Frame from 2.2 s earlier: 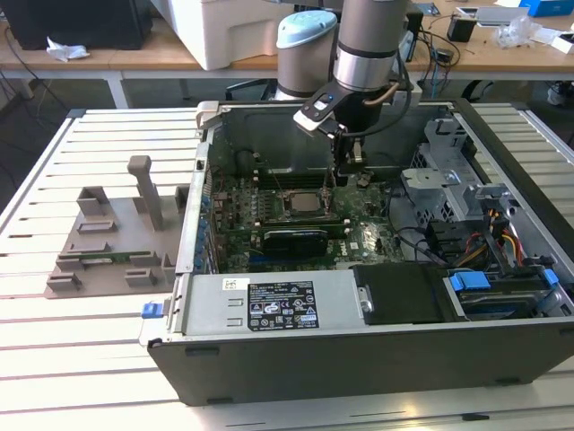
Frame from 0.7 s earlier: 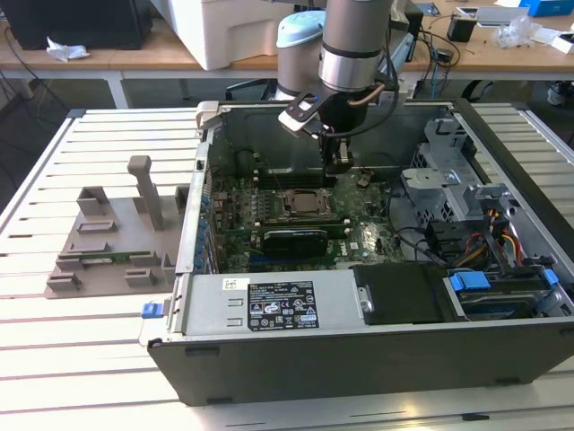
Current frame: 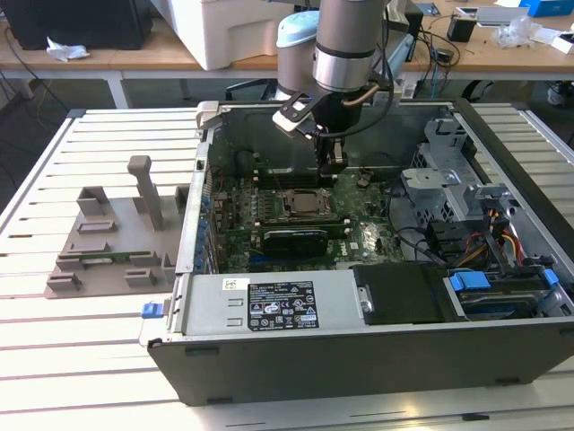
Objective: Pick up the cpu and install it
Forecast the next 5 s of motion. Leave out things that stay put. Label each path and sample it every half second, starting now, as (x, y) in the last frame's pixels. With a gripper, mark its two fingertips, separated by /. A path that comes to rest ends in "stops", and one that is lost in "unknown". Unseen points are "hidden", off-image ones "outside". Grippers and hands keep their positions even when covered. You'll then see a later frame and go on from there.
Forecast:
black robot gripper: (326, 187)/(326, 183) (324, 187)/(324, 183) (321, 187)/(321, 183) (318, 187)/(318, 183) (316, 187)/(316, 183) (313, 187)/(313, 183) (310, 187)/(310, 183) (307, 187)/(307, 183) (304, 187)/(304, 183) (300, 187)/(300, 183) (297, 187)/(297, 183)

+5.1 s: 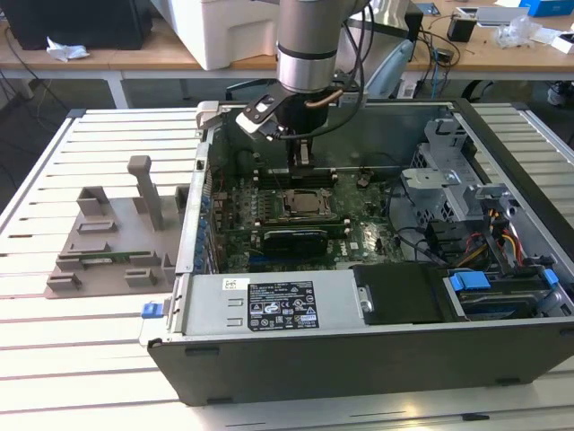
black robot gripper: (297, 187)/(297, 183) (294, 187)/(294, 183) (291, 187)/(291, 183) (288, 187)/(288, 183) (285, 187)/(285, 183) (283, 187)/(283, 183) (283, 189)/(283, 185) (284, 193)/(284, 189) (286, 198)/(286, 195) (288, 203)/(288, 200) (289, 203)/(289, 200)

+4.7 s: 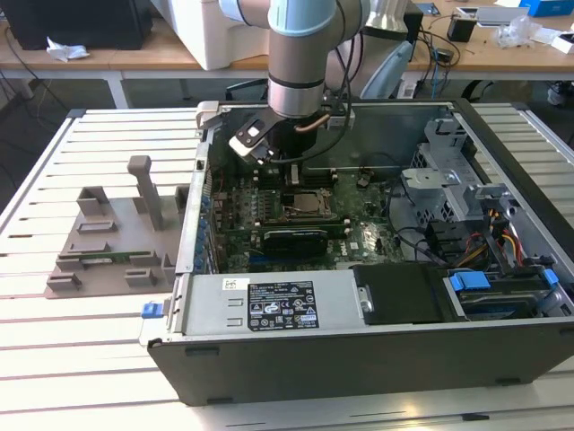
black robot gripper: (288, 204)/(288, 200) (290, 203)/(290, 200) (290, 203)/(290, 199) (289, 203)/(289, 199) (289, 204)/(289, 200) (291, 201)/(291, 198) (294, 198)/(294, 194) (297, 191)/(297, 188) (299, 185)/(299, 182) (302, 179)/(302, 176) (303, 177)/(303, 173)

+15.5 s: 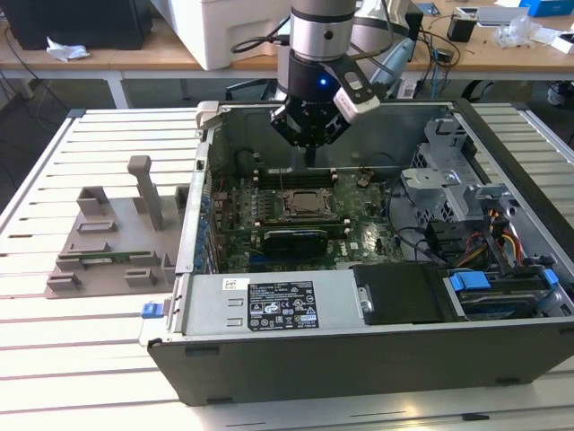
black robot gripper: (312, 166)/(309, 166) (312, 165)/(309, 165) (311, 164)/(308, 164) (310, 164)/(307, 164) (291, 165)/(287, 165) (282, 165)/(279, 165) (277, 165)/(273, 165) (272, 165)/(268, 165) (266, 165)/(262, 165) (261, 165)/(257, 165) (258, 166)/(255, 166)

